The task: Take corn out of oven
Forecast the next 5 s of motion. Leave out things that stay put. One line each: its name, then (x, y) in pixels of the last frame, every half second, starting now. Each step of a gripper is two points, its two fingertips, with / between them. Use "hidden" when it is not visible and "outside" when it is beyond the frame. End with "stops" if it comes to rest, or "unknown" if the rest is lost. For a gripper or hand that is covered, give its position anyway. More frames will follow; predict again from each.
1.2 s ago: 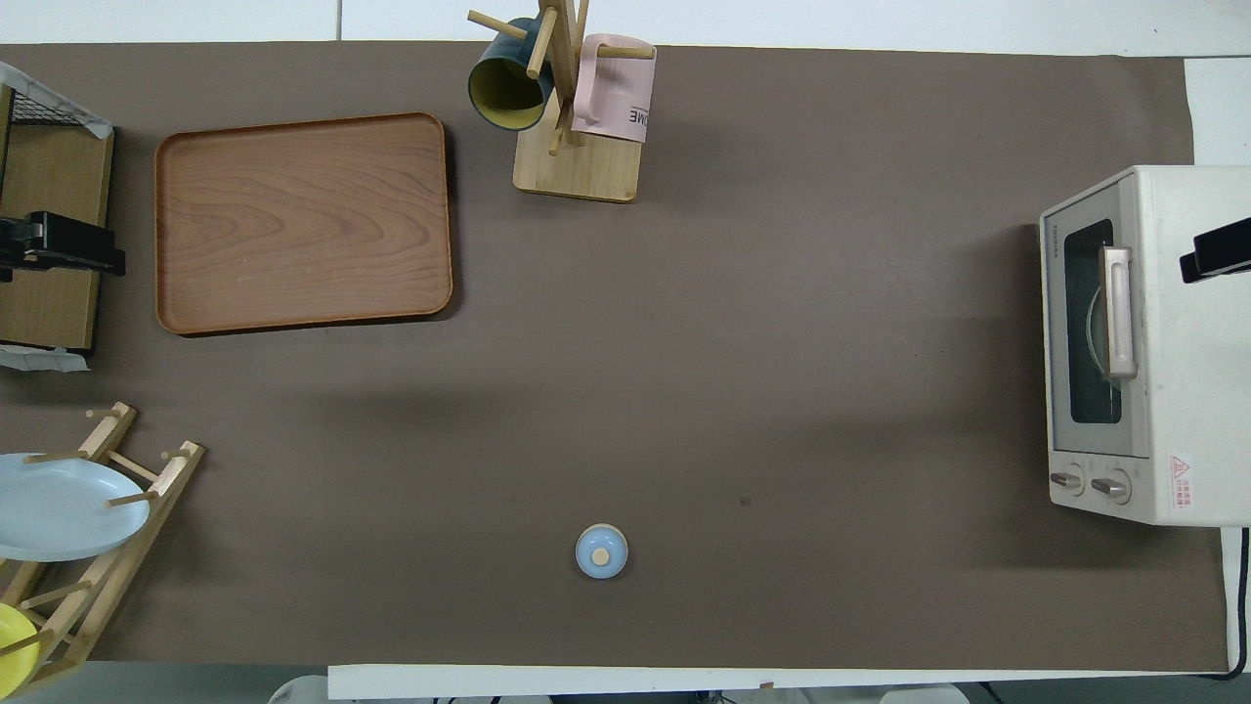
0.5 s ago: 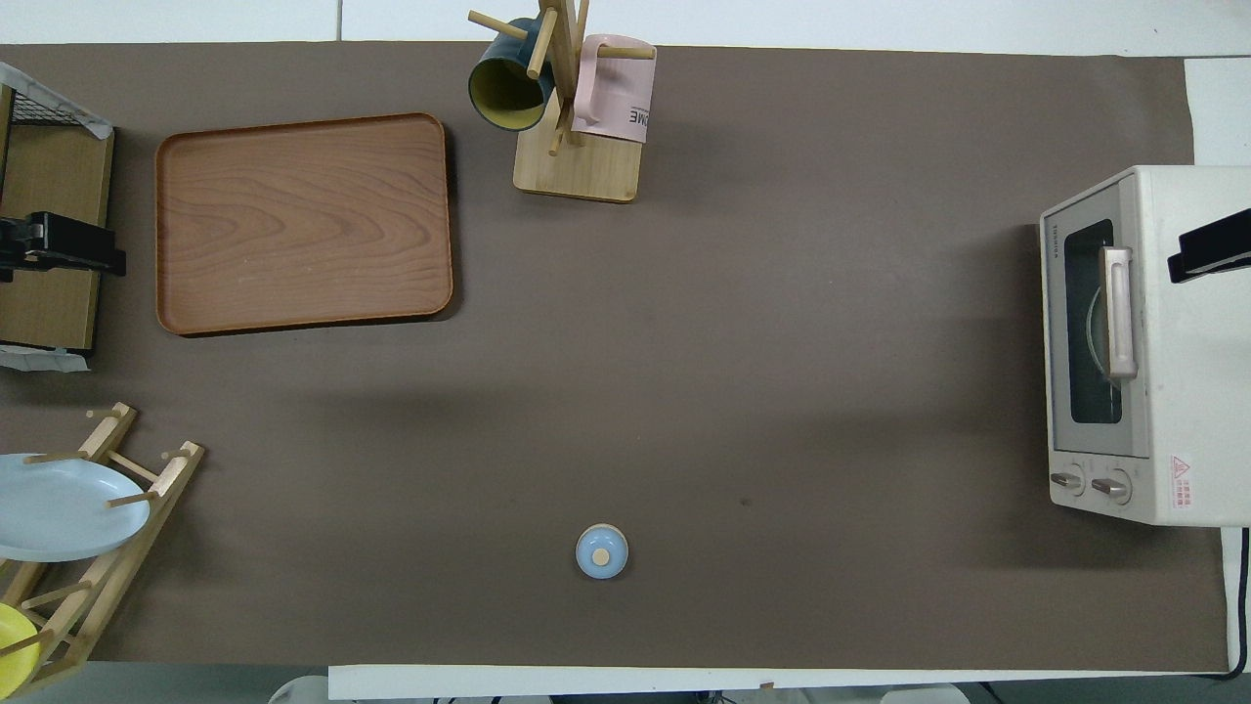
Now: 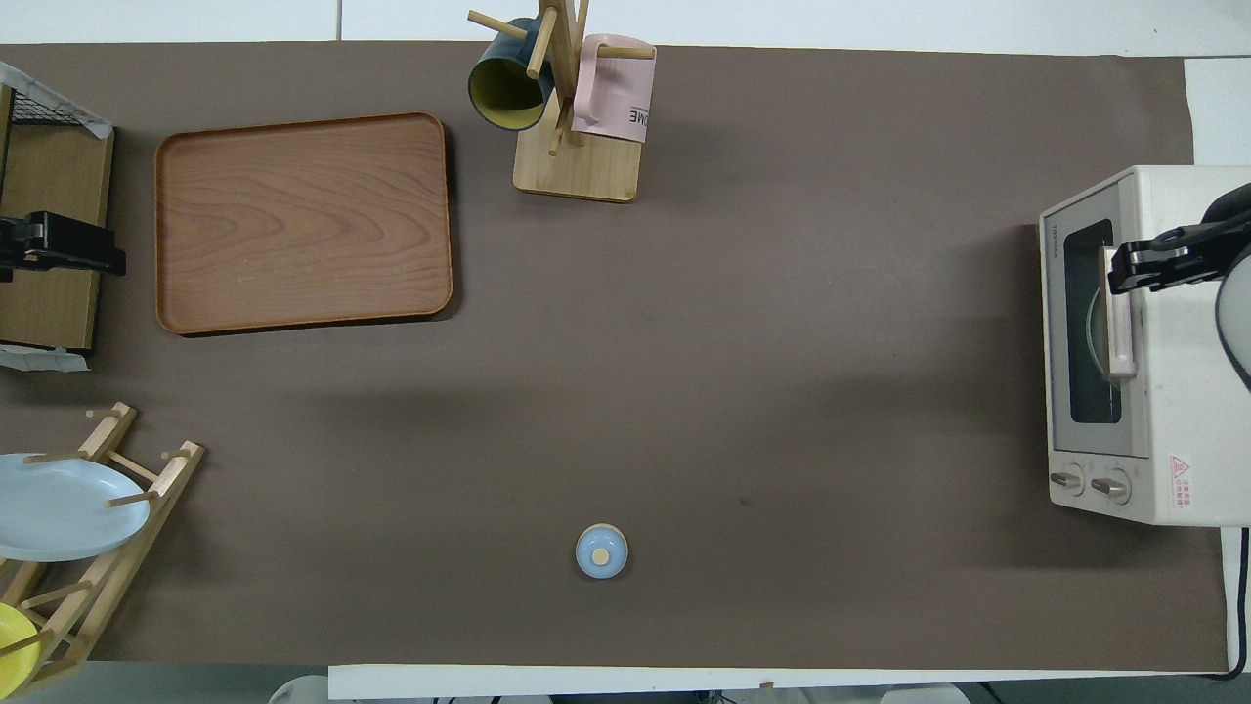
toaster oven door: (1091, 319) (1091, 319) (1087, 319) (1002, 328) (985, 332) stops
light green plate: (1110, 340) (1110, 340) (1110, 340) (1110, 340) (1078, 342) (1071, 342) (1071, 342) hidden (731, 356) (612, 360) (612, 360)
yellow corn cob: hidden hidden hidden (1101, 340) (1069, 340) (1069, 340) (1069, 340) hidden (743, 354) (614, 362) (614, 362)
robot's left gripper: (116, 262)/(10, 269) (116, 262)/(10, 269) (116, 262)/(10, 269) (116, 262)/(10, 269) (116, 262)/(10, 269) (116, 262)/(10, 269) (116, 262)/(10, 269) (116, 262)/(10, 269) (116, 262)/(10, 269) (139, 267)/(35, 272) (507, 319)/(431, 336)
robot's right gripper: (1150, 283)/(1114, 286) (1121, 307)/(1120, 307) (1116, 311)/(1115, 311) (935, 294)/(934, 294) (915, 273)/(894, 273) (1049, 314)/(997, 303) (1024, 319)/(981, 310) (960, 317)/(955, 317) (666, 326)/(664, 325) (558, 332)/(537, 326) (797, 251)/(788, 250)

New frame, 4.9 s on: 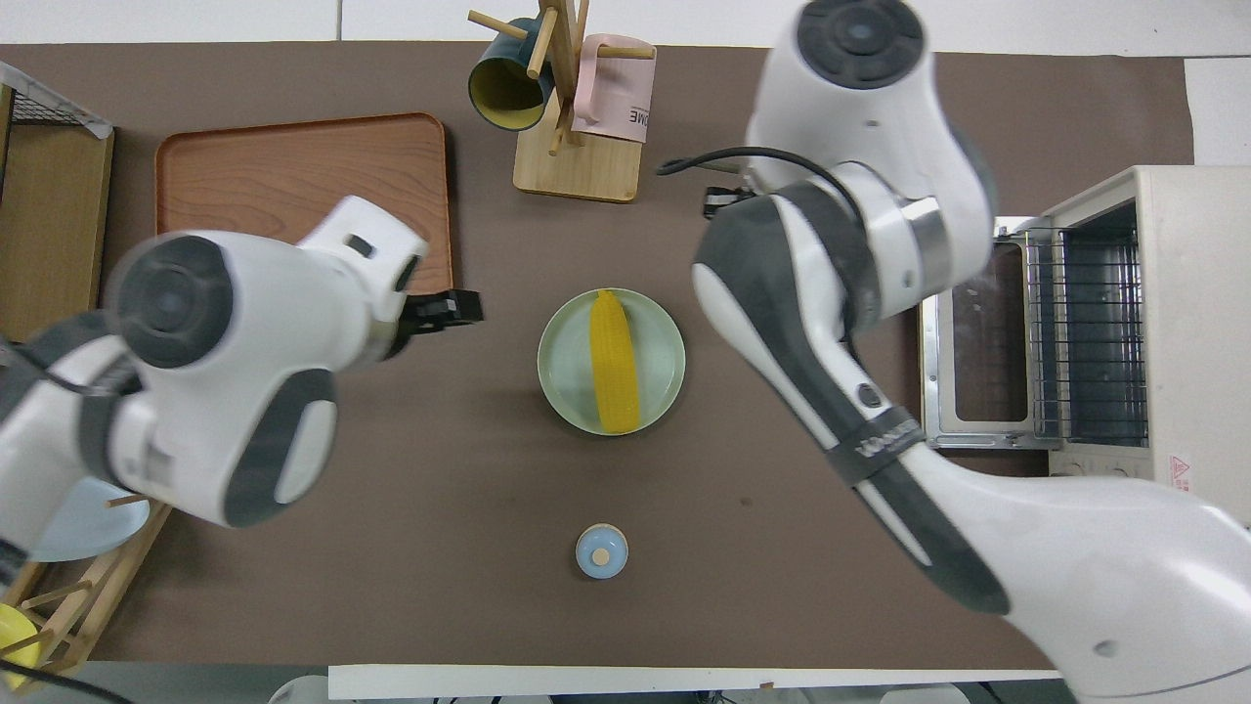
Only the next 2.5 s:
toaster oven door: (985, 332) (985, 332) (985, 332) (1015, 326) (1079, 320) (1091, 319)
yellow corn cob: (614, 362) (612, 361) (550, 315) (351, 255) (305, 244) (305, 244)
robot's left gripper: (454, 308)/(375, 323) (648, 347)/(584, 362) (601, 325)/(561, 332) (335, 249)/(295, 251) (263, 241)/(182, 243) (89, 308)/outside
robot's right gripper: (764, 249)/(744, 245) (903, 309)/(903, 309) (911, 312)/(910, 312) (955, 300)/(954, 301) (1133, 289)/(1092, 292) outside/(1150, 294)

